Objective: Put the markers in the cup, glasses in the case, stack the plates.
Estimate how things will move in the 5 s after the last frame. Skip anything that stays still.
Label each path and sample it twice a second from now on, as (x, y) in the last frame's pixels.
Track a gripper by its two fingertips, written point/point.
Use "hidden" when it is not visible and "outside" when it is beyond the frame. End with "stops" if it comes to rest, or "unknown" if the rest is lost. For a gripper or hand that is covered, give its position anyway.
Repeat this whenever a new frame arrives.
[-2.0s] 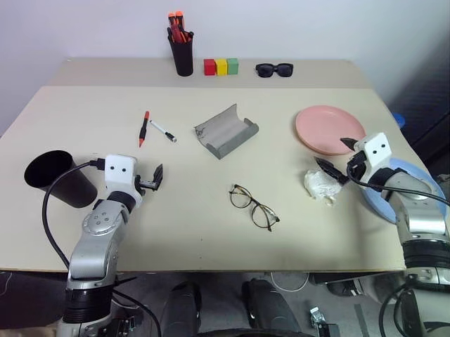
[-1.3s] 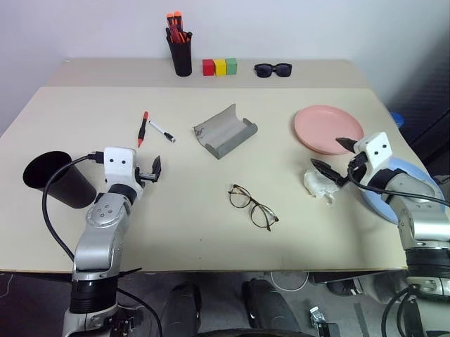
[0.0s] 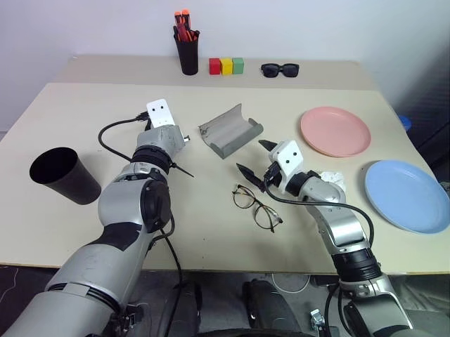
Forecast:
white marker with black cap: (173, 132) hidden (31, 50) (29, 122) (28, 131) (37, 142) (58, 164) (70, 176) stops
red and black marker: (146, 128) hidden (146, 128) (146, 128) (146, 128) (146, 128) (146, 128) (146, 128) (147, 126) (146, 114) (127, 56)
left gripper: (161, 128)/(172, 130) (153, 86)/(159, 86) (38, 74)/(44, 73) (37, 140)/(42, 138) (37, 150)/(43, 148) (49, 140)/(64, 138) (76, 116)/(112, 114) (108, 118)/(141, 114) (132, 132)/(141, 132) (142, 119)/(147, 119) (126, 80)/(132, 79)
right gripper: (236, 164)/(258, 140) (232, 165)/(254, 142) (217, 164)/(236, 137) (204, 183)/(217, 150) (202, 184)/(216, 152) (201, 183)/(216, 151) (200, 180)/(215, 149) (200, 179)/(216, 148) (203, 185)/(222, 154) (207, 186)/(225, 156) (207, 185)/(225, 155)

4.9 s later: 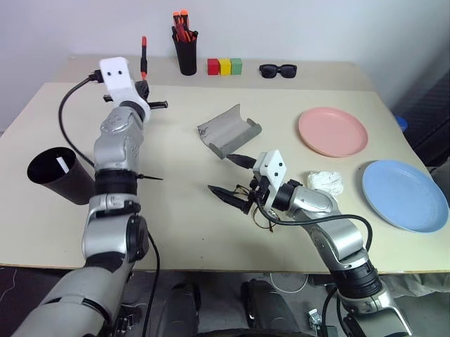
red and black marker: (143, 60) (82, 44) (30, 62) (80, 88) (136, 148) (152, 162) (140, 159) (89, 138) (38, 117) (11, 110) (52, 155)
left gripper: (141, 81)/(146, 80) (87, 77)/(94, 77) (46, 102)/(52, 100) (86, 124)/(92, 123) (130, 163)/(139, 162) (140, 172)/(161, 170) (134, 162)/(148, 161) (87, 146)/(99, 144) (40, 130)/(50, 128) (16, 128)/(25, 125) (8, 145)/(50, 135)
right gripper: (207, 185)/(226, 156) (205, 185)/(224, 154) (203, 180)/(219, 147) (201, 184)/(216, 150) (206, 186)/(219, 152) (213, 186)/(225, 153) (209, 187)/(221, 154) (199, 187)/(212, 153) (189, 187)/(203, 152) (183, 188)/(197, 152) (183, 187)/(197, 152)

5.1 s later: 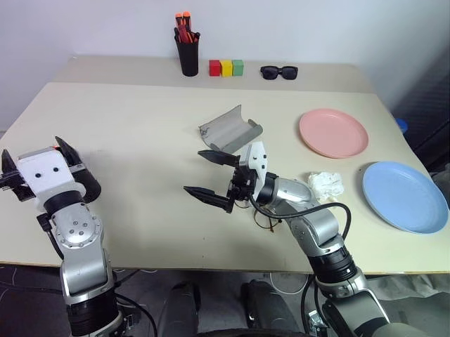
red and black marker: (62, 166) (72, 176) stops
gray glasses case: (229, 132) (229, 132) (231, 134) (233, 135) (231, 139) (219, 161) stops
round thin-framed eyeglasses: (255, 207) (255, 207) (255, 207) (255, 207) (255, 207) (255, 207) (255, 207) (256, 206) (257, 206) (257, 196) (248, 160)
left gripper: (5, 149)/(56, 136) (101, 93)/(150, 103) (148, 111)/(182, 119) (195, 129)/(213, 135) (227, 147)/(233, 151) (205, 173)/(210, 178) (209, 163)/(212, 173) (208, 169)/(213, 182) (206, 186)/(213, 199) (201, 193)/(209, 206) (184, 185)/(194, 196)
right gripper: (184, 187)/(197, 152) (202, 167)/(219, 136) (230, 174)/(249, 145) (258, 182)/(278, 154) (278, 186)/(301, 159) (266, 188)/(287, 161) (261, 199)/(278, 170) (257, 202)/(270, 181) (259, 202)/(267, 192) (258, 192)/(262, 189) (249, 157)/(252, 153)

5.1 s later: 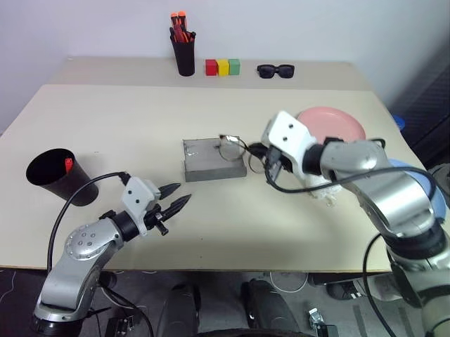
gray glasses case: (216, 159) (216, 159) (216, 159) (216, 159) (218, 160) (218, 160) (218, 161) (217, 167) (219, 180) stops
round thin-framed eyeglasses: (246, 153) (202, 147) (213, 164) (213, 167) (217, 166) (217, 166) (217, 166) (215, 166) hidden hidden hidden
pink plate: (333, 131) (333, 131) (333, 131) (333, 131) (333, 131) (333, 131) (333, 131) (333, 131) (333, 131) (334, 131) (349, 130)
left gripper: (181, 184)/(191, 194) (161, 192)/(173, 199) (157, 192)/(169, 200) (161, 183)/(173, 190) (189, 138)/(197, 144) (197, 134)/(202, 138) (204, 133)/(206, 136) (206, 144)/(208, 146) (208, 163)/(210, 166) (210, 158)/(213, 161) (212, 163)/(214, 167)
right gripper: (247, 150)/(250, 145) (205, 144)/(207, 140) (214, 164)/(216, 160) (213, 167)/(219, 157) (227, 164)/(236, 136) (243, 180)/(255, 155) (256, 193)/(270, 169) (259, 188)/(274, 166) (273, 170)/(286, 152) (308, 152)/(315, 141) (324, 151)/(329, 144)

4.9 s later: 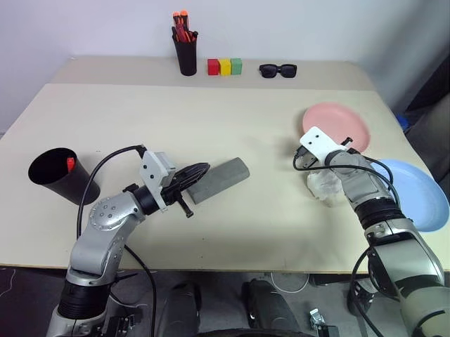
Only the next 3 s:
pink plate: (336, 130) (399, 128) (409, 182) (410, 193) stops
crumpled white tissue: (325, 186) (325, 186) (325, 186) (325, 186) (330, 185) (367, 185) (398, 186)
left gripper: (208, 163)/(210, 166) (227, 164)/(229, 167) (240, 166)/(242, 170) (232, 163)/(234, 166) (229, 166)/(231, 169) (219, 161)/(221, 165) (203, 159)/(205, 162)
right gripper: (311, 150)/(316, 143) (373, 154)/(378, 147) (380, 194)/(386, 187) (318, 186)/(342, 166) (323, 190)/(333, 182) (361, 189)/(368, 182) (387, 187)/(392, 175)

